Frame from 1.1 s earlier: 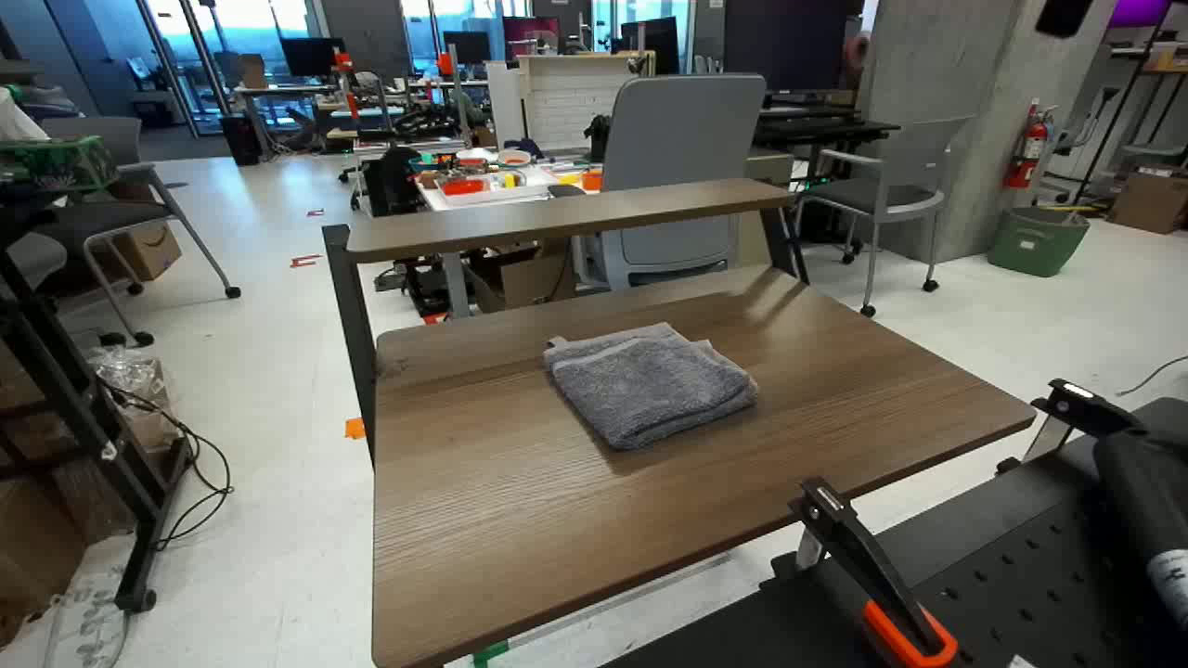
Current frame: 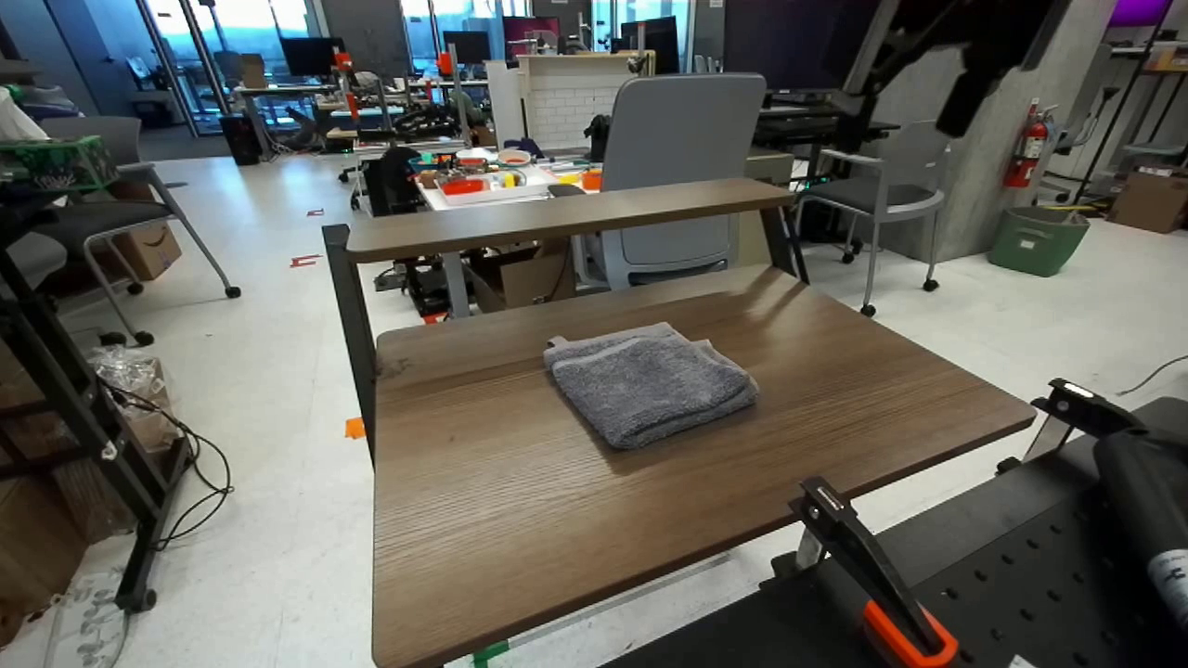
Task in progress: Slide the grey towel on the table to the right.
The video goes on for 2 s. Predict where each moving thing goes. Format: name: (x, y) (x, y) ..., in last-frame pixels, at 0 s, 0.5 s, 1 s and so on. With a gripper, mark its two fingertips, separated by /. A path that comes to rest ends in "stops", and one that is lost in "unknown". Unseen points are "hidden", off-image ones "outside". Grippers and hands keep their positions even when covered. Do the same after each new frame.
grey folded towel: (650, 382) (650, 382) (651, 382) (665, 374) (705, 356)
gripper: (940, 134)/(846, 150) (761, 263)/(680, 279) (687, 361)/(615, 384) (696, 365)/(630, 388) (746, 352)/(682, 369)

